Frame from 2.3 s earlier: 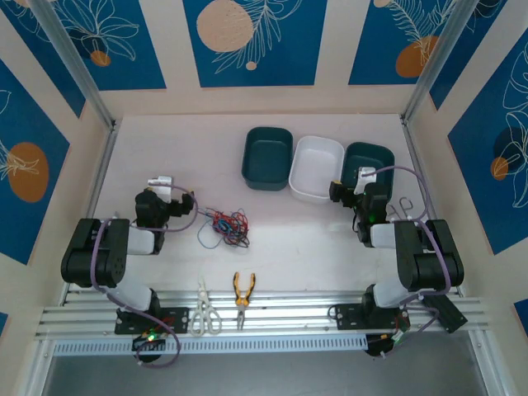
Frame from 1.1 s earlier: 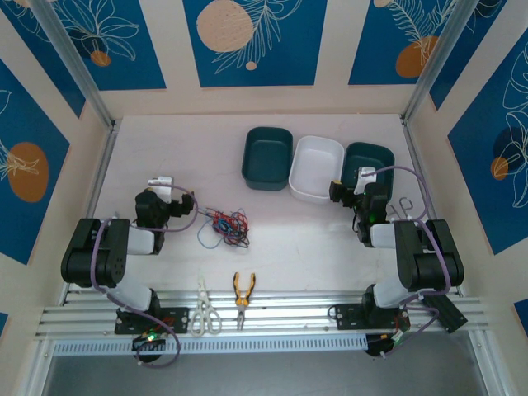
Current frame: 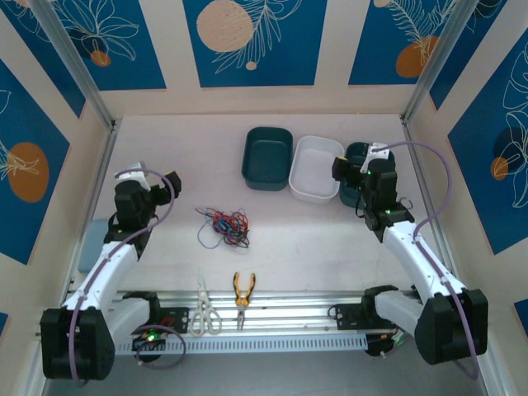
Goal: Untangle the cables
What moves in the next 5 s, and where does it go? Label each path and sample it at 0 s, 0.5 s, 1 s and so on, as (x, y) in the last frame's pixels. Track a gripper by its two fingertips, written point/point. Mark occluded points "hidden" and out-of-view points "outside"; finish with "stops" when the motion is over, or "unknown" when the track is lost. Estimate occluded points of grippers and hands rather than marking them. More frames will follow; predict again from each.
tangled cable bundle: (229, 227) (229, 227) (231, 225) (234, 221) (233, 220) (234, 219) (236, 218) (239, 214) stops
red cable: (232, 224) (232, 224) (235, 223) (238, 220) (237, 218) (237, 218) (240, 216) (243, 211) (245, 207) (250, 207) (253, 201)
red cable: (233, 226) (233, 226) (236, 224) (238, 221) (236, 220) (236, 219) (240, 217) (243, 213) (246, 210) (249, 214) (250, 212)
red cable: (230, 225) (230, 225) (232, 223) (235, 220) (234, 218) (235, 218) (236, 216) (236, 213) (236, 212) (238, 216) (242, 215)
robot's left gripper: (146, 184)/(172, 175) (196, 216)/(219, 208) (220, 213)/(228, 210) (232, 196)/(242, 194) (221, 201)/(232, 198) (223, 207)/(232, 204) (222, 203)/(223, 203) (207, 202)/(208, 202) (197, 202)/(199, 201) (192, 197)/(217, 190) (226, 187)/(247, 192)
robot's right gripper: (343, 160)/(373, 164) (286, 192)/(312, 193) (268, 207)/(283, 208) (258, 218)/(265, 218) (250, 221)/(257, 221) (249, 221)/(251, 221) (254, 219)/(254, 219) (269, 210)/(269, 210) (266, 198)/(266, 197) (260, 194)/(260, 194) (256, 185)/(256, 185)

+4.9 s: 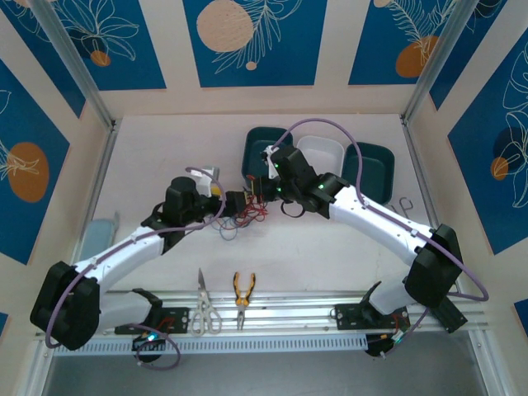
tangled cable bundle: (242, 216) (243, 216) (248, 217) (252, 217) (255, 216) stops
red cable: (252, 201) (254, 198) (255, 190) (257, 175) (261, 157) (271, 140) (296, 123) (325, 125) (358, 140) (375, 155) (370, 168)
red cable: (250, 212) (252, 212) (256, 213) (260, 213) (262, 213) (264, 215) stops
red cable: (242, 215) (243, 216) (247, 217) (251, 218) (254, 218) stops
robot's left gripper: (223, 191)/(245, 194) (230, 192)/(249, 194) (231, 203)/(243, 203) (231, 211)/(242, 210) (230, 214)/(241, 213) (230, 214)/(241, 213) (226, 214)/(238, 214) (213, 205)/(237, 206) (208, 202)/(233, 203) stops
robot's right gripper: (256, 186)/(256, 186) (254, 182)/(255, 182) (257, 174)/(258, 174) (267, 160)/(267, 160) (271, 142)/(271, 142) (286, 119)/(287, 119) (310, 95)/(310, 95) (370, 94)/(370, 94) (391, 112)/(391, 112) (400, 124)/(400, 124) (402, 150)/(402, 150)

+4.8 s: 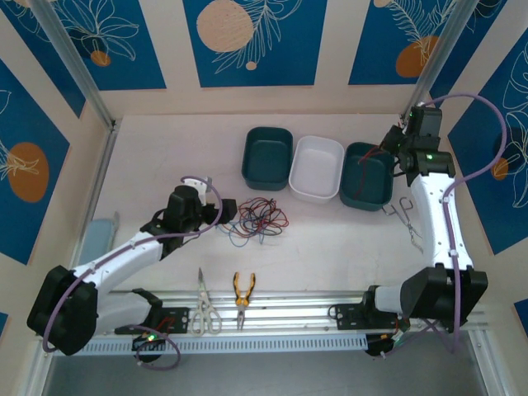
red cable: (371, 164) (369, 175) (360, 180) (359, 182) (362, 182) stops
robot's left gripper: (208, 202)/(233, 203) (208, 202)/(233, 203) (209, 203)/(234, 204) (209, 203)/(234, 204) (208, 202)/(233, 203) (207, 202)/(233, 203) (205, 203)/(231, 201) (212, 205)/(237, 202) (224, 201)/(247, 198) (237, 205)/(253, 202) (243, 207)/(255, 205)
robot's right gripper: (399, 139)/(399, 139) (394, 164)/(394, 164) (378, 179)/(378, 179) (375, 191)/(376, 191) (373, 183)/(386, 189) (370, 174)/(386, 182) (297, 177)/(311, 179) (283, 187)/(293, 191) (273, 199)/(282, 202) (272, 202)/(276, 204) (273, 208)/(276, 209)

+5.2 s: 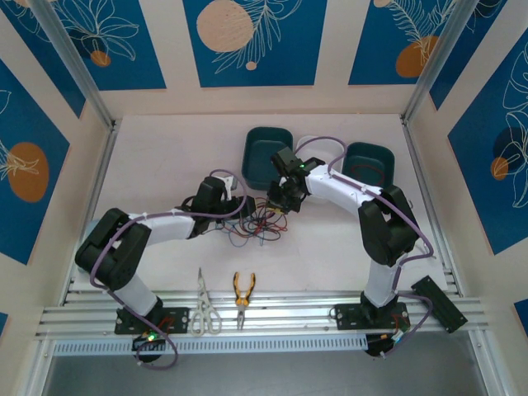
tangled cable bundle: (257, 222) (257, 222) (254, 220) (251, 218) (248, 217) (244, 218) (245, 220) (248, 225) stops
red cable: (266, 218) (265, 218) (260, 209) (255, 200) (250, 193) (247, 192) (245, 185) (244, 166) (245, 147) (266, 134) (322, 130)
red cable: (256, 222) (256, 222) (253, 220) (251, 217) (248, 216) (244, 218) (243, 221) (246, 225) stops
robot's left gripper: (244, 207)/(255, 205) (246, 206)/(251, 206) (232, 209)/(233, 209) (221, 209)/(236, 207) (196, 198)/(222, 190) (204, 197)/(228, 190) (215, 210)/(238, 202) (213, 221)/(236, 211) (213, 220)/(237, 210) (208, 213)/(232, 204) (202, 210)/(227, 202)
robot's right gripper: (271, 208)/(275, 210) (271, 210)/(271, 210) (276, 196)/(276, 196) (256, 178)/(256, 178) (248, 171)/(248, 171) (240, 172)/(240, 172) (242, 168)/(242, 168) (245, 152)/(245, 152) (247, 119)/(247, 119) (269, 107)/(269, 107) (339, 93)/(339, 93)

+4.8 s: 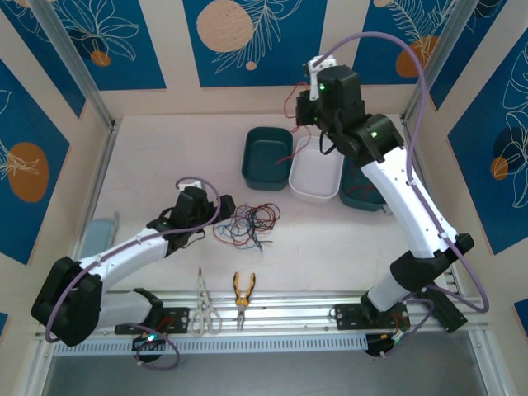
red cable: (295, 123) (363, 140) (375, 157) (367, 165) (363, 174) (361, 176) (360, 175) (361, 174) stops
robot's left gripper: (204, 211)/(229, 202) (201, 210)/(226, 203) (201, 211)/(227, 203) (201, 211)/(227, 204) (201, 212)/(227, 205) (201, 212)/(227, 205) (201, 212)/(227, 205) (201, 213)/(227, 206) (200, 213)/(226, 206) (217, 203)/(242, 199) (235, 209)/(256, 207)
robot's right gripper: (308, 94)/(308, 94) (376, 104)/(376, 104) (394, 124)/(394, 124) (384, 137)/(384, 138) (377, 164)/(377, 164) (371, 183)/(371, 183) (372, 192)/(372, 192) (370, 185)/(381, 190) (363, 169)/(377, 176) (296, 184)/(307, 187) (272, 210)/(281, 211)

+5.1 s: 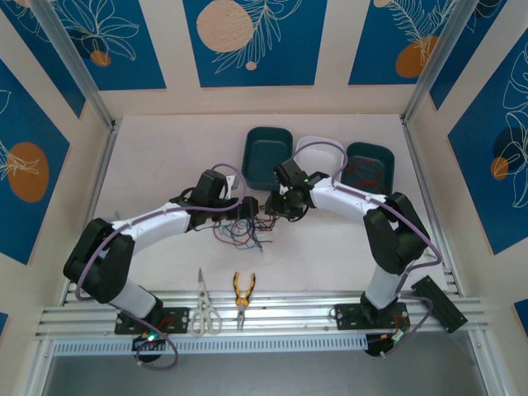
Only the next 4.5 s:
tangled cable bundle: (248, 227) (247, 228) (247, 228) (246, 227) (247, 225) (248, 224) (251, 223) (254, 223) (257, 223) (258, 223)
red cable: (247, 225) (247, 225) (247, 225) (248, 224) (254, 214) (260, 199) (269, 182) (282, 164) (296, 147) (304, 136)
robot's left gripper: (236, 210)/(257, 209) (238, 214)/(254, 212) (240, 214)/(251, 213) (238, 215)/(246, 214) (231, 217)/(235, 216) (228, 220)/(232, 220) (228, 222)/(231, 222) (228, 223)/(231, 222) (219, 219)/(234, 216) (200, 213)/(227, 206)
robot's right gripper: (270, 212)/(279, 214) (270, 217)/(278, 218) (272, 220)/(276, 221) (274, 218)/(274, 218) (270, 204)/(270, 204) (268, 189)/(268, 189) (276, 166)/(276, 165) (282, 143)/(282, 143) (295, 123)/(295, 123) (353, 101)/(353, 101)

